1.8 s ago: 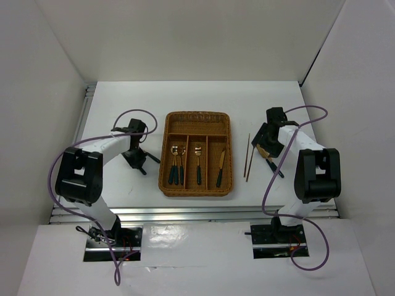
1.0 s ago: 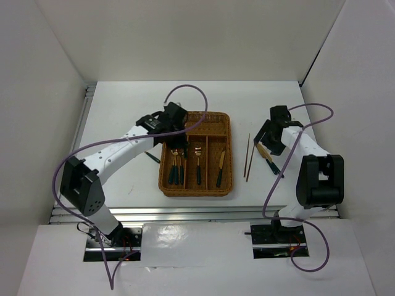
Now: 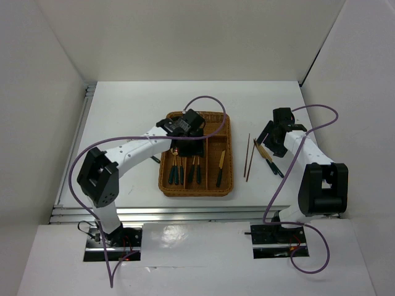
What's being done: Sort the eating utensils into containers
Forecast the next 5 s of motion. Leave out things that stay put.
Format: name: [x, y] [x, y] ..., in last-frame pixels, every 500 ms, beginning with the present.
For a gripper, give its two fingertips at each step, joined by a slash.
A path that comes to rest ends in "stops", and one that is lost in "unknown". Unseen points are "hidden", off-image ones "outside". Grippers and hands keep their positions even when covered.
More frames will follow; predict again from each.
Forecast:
gold fork with dark green handle: [144, 151] [144, 151] [144, 151] [144, 151] [144, 151] [144, 151] [145, 144] [165, 141] [189, 156] [200, 164] [201, 165]
robot's left gripper: [191, 156]/[202, 155] [140, 153]/[152, 145] [140, 157]/[149, 149] [144, 157]/[152, 151] [148, 158]/[152, 154] [149, 157]/[151, 155] [146, 153]/[149, 152] [176, 141]/[179, 140] [197, 164]/[200, 164] [196, 167]/[204, 168] [198, 157]/[209, 157]
robot's right gripper: [260, 145]/[274, 153] [260, 146]/[273, 154] [257, 148]/[271, 156] [256, 149]/[270, 158] [256, 149]/[270, 157] [256, 149]/[270, 157] [256, 149]/[269, 157] [257, 149]/[270, 157] [259, 155]/[273, 164] [261, 159]/[275, 168] [264, 162]/[276, 169]

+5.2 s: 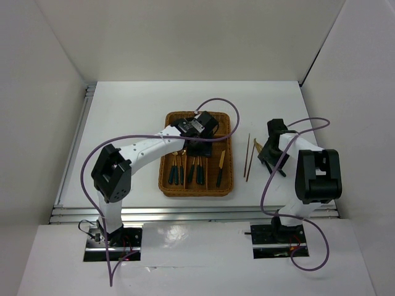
gold knife with dark green handle: [264, 157] [269, 156] [267, 154] [232, 138] [219, 158] [217, 168] stops
robot's left gripper: [197, 156]/[208, 156] [195, 156]/[206, 156] [186, 150]/[198, 150] [157, 141]/[168, 138] [147, 142]/[159, 139] [146, 141]/[158, 138] [147, 142]/[159, 139] [148, 143]/[160, 139] [148, 143]/[159, 139] [149, 141]/[160, 138] [146, 139]/[158, 135]
robot's right gripper: [264, 163]/[275, 169] [265, 162]/[268, 164] [262, 162]/[264, 163] [232, 142]/[233, 142] [218, 164]/[220, 164] [215, 150]/[226, 152] [266, 152]/[275, 158] [267, 164]/[277, 170] [269, 169]/[275, 172] [269, 170]/[271, 171] [240, 141]/[243, 142]

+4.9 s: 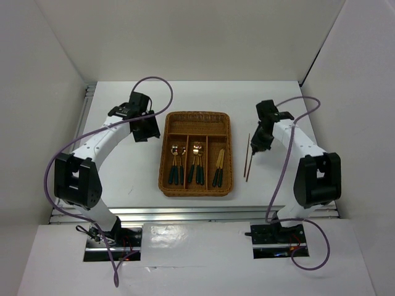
gold knife with dark green handle: hidden [219, 157] [216, 163] stops
copper chopstick: [247, 155] [247, 155] [247, 155] [247, 155] [247, 155] [247, 155] [245, 153] [245, 150] [233, 125] [218, 121] [199, 127]
robot's left gripper: [147, 140]/[159, 136] [143, 138]/[154, 135] [140, 139]/[151, 135] [140, 141]/[152, 138] [143, 140]/[156, 136] [144, 138]/[157, 134] [144, 137]/[157, 133] [144, 137]/[157, 133] [144, 137]/[157, 133] [136, 138]/[150, 133] [128, 140]/[143, 136]
robot's right gripper: [254, 149]/[256, 151] [219, 161]/[222, 161] [213, 175]/[219, 176] [224, 146]/[238, 151] [244, 157]/[251, 159] [241, 158]/[247, 160] [242, 160]/[245, 161] [244, 158]/[244, 158] [235, 128]/[235, 128] [208, 123]/[208, 123] [193, 130]/[193, 130]

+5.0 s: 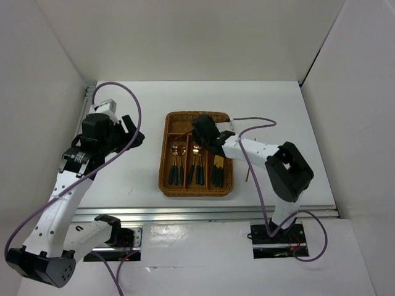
copper chopstick: [199, 128] [198, 117] [197, 124] stops
copper chopstick: [251, 160] [251, 160] [251, 160] [251, 160] [251, 160] [251, 160] [251, 160] [251, 160] [251, 159] [249, 152] [239, 142]
robot's left gripper: [128, 140]/[144, 135] [125, 142]/[140, 137] [125, 142]/[141, 137] [127, 142]/[143, 136] [136, 135]/[152, 132] [141, 136]/[156, 132] [142, 135]/[157, 131] [141, 135]/[157, 131] [142, 135]/[157, 131] [174, 135]/[187, 136] [214, 146]/[224, 150]
robot's right gripper: [193, 130]/[193, 130] [191, 119]/[191, 120] [195, 120]/[196, 127] [197, 99]/[206, 109] [247, 110]/[261, 117] [253, 150]/[262, 154] [248, 157]/[256, 160] [250, 156]/[254, 157] [253, 153]/[253, 153] [253, 146]/[253, 146] [241, 135]/[241, 135]

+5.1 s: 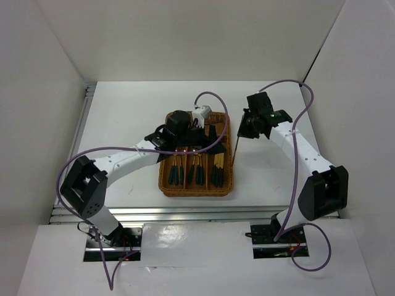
copper chopstick: [237, 141] [231, 139] [227, 142] [222, 142] [202, 120] [196, 123] [196, 126] stops
robot's left gripper: [216, 147]/[226, 150] [224, 154]/[233, 156] [231, 152]/[233, 152] [225, 152]/[226, 152] [199, 125]/[200, 125] [191, 125]/[191, 126] [196, 122]/[196, 124] [196, 117]/[198, 126] [181, 107]/[190, 117] [167, 107]/[184, 113] [137, 111]/[159, 112]
robot's right gripper: [239, 134]/[239, 134] [231, 132]/[231, 132] [228, 135]/[228, 135] [228, 132]/[240, 137] [246, 131]/[263, 138] [253, 129]/[270, 136] [253, 131]/[270, 138] [253, 132]/[270, 139] [248, 128]/[268, 136] [244, 118]/[264, 124] [239, 115]/[261, 117]

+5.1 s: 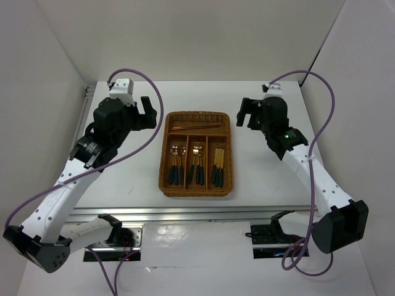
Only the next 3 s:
robot's left gripper: [134, 111]/[156, 111] [137, 123]/[158, 124] [136, 119]/[158, 120] [136, 118]/[158, 119] [139, 119]/[161, 120] [138, 120]/[158, 121] [135, 118]/[156, 119]

